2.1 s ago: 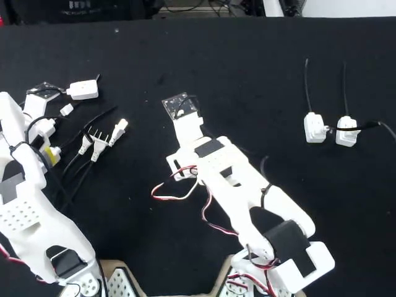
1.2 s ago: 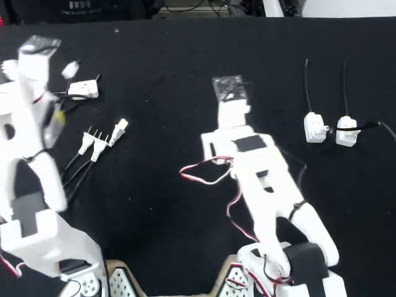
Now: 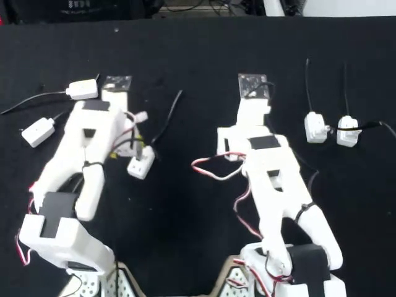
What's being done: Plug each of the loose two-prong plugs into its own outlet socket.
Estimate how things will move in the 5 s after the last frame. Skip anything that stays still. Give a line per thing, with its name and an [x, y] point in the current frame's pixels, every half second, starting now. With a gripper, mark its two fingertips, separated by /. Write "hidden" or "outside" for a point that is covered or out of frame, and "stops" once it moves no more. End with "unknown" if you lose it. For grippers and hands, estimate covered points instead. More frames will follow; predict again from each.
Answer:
white outlet socket with black cord: [142, 163] [142, 163] [154, 166] [167, 169] [176, 174] [177, 184] [188, 183] [211, 169] [206, 173] [197, 168] [168, 196]
left gripper: [140, 147]/[114, 156] [127, 150]/[100, 157] [145, 149]/[123, 155] [163, 149]/[146, 152] [172, 150]/[159, 152] [170, 169]/[157, 169] [181, 188]/[167, 186] [198, 166]/[185, 169] [185, 141]/[174, 147] [166, 137]/[155, 147] [147, 148]/[123, 168]
right gripper: [244, 141]/[256, 141] [244, 141]/[256, 141] [244, 141]/[256, 141] [244, 141]/[256, 141] [244, 141]/[256, 141] [256, 140]/[269, 141] [270, 140]/[282, 142] stops

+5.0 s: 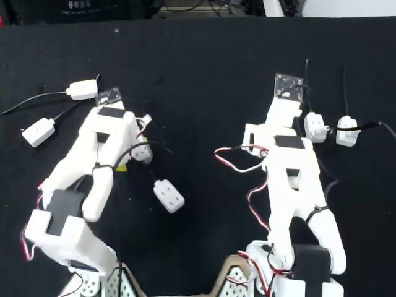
white outlet socket with black cord: [168, 196] [168, 196] [192, 178] [199, 154] [199, 154] [199, 154] [199, 154] [198, 155] [196, 162] [194, 166] [196, 160]
left gripper: [147, 148]/[123, 168] [152, 170]/[134, 173] [194, 187]/[179, 186] [197, 152]/[186, 159] [198, 146]/[187, 155] [197, 142]/[185, 153] [189, 146]/[178, 154] [194, 141]/[181, 151] [194, 148]/[182, 158] [193, 166]/[180, 170] [198, 171]/[185, 171]
right gripper: [270, 140]/[282, 142] [270, 140]/[282, 142] [285, 137]/[297, 141] stops

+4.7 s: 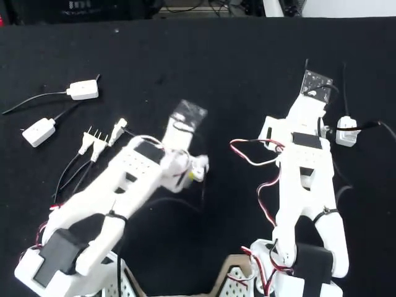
white outlet socket with black cord: [194, 166] [198, 157] [200, 151] [200, 151] [200, 151] [199, 150] [196, 150] stops
white two-prong plug with black cord: [118, 132] [118, 132] [118, 132] hidden hidden hidden hidden [104, 135] [104, 135] hidden hidden
left gripper: [192, 176]/[179, 176] [203, 167]/[189, 167] [200, 155]/[187, 158] [177, 139]/[164, 147] [154, 123]/[142, 135] [134, 117]/[122, 131] [121, 121]/[107, 135] [112, 122]/[96, 134] [111, 125]/[94, 133] [107, 123]/[94, 130] [115, 121]/[102, 126]

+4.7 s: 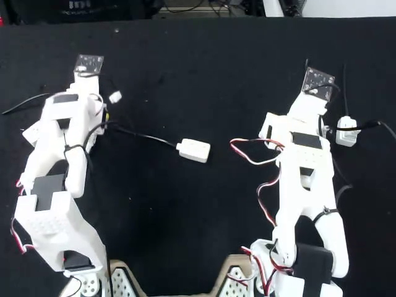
white two-prong plug with black cord: hidden hidden hidden [137, 123] hidden [247, 180] [247, 180] [246, 179] [246, 178] hidden hidden
left gripper: [106, 123]/[93, 129] [121, 120]/[108, 125] [135, 117]/[122, 121] [161, 120]/[148, 124] [215, 142]/[200, 148] [196, 143]/[172, 146] [147, 137]/[132, 144] [146, 141]/[131, 148] stops
right gripper: [286, 135]/[298, 139] [287, 135]/[299, 139] [288, 136]/[300, 139] [291, 141]/[303, 145] [299, 163]/[311, 167] [288, 169]/[301, 172] [256, 169]/[273, 170] [249, 173]/[264, 173] [250, 155]/[263, 154] [247, 141]/[256, 136] [228, 169]/[236, 160]

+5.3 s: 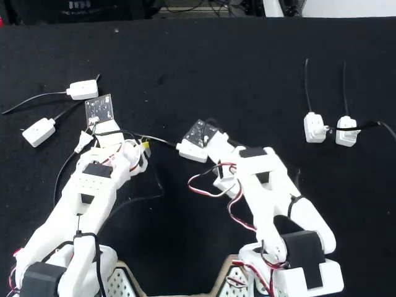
left gripper: [146, 144]/[131, 150] [144, 145]/[124, 150] [142, 146]/[119, 151] [142, 147]/[121, 152] stops
right gripper: [230, 176]/[238, 167] [203, 172]/[210, 163] [180, 169]/[188, 160] [175, 173]/[183, 164] [170, 176]/[178, 167] [166, 179]/[174, 170] [162, 179]/[171, 169] [158, 174]/[168, 164] stops

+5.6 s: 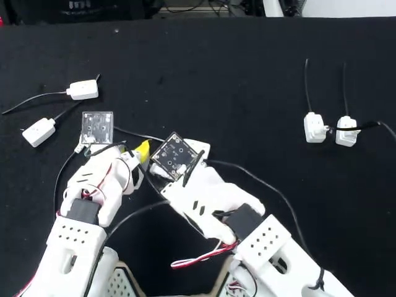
white outlet socket with black cord: [194, 150] [194, 150] [194, 150] [194, 150] [193, 152] [192, 157] [190, 161] stops
left gripper: [148, 141]/[122, 149] [149, 137]/[122, 142] [145, 135]/[127, 142] [151, 131]/[136, 139] [154, 128]/[140, 136] [151, 126]/[137, 134] [148, 124]/[135, 132] [140, 137]/[127, 143] [140, 147]/[126, 152] [148, 151]/[133, 155] [156, 154]/[140, 158]
right gripper: [158, 170]/[168, 161] [200, 158]/[212, 152] [210, 156]/[222, 151] [210, 157]/[222, 152] [211, 156]/[223, 152] [214, 155]/[226, 150] [217, 153]/[229, 148] [202, 161]/[213, 154] [187, 170]/[197, 162] [180, 175]/[190, 167] [173, 181]/[183, 172]

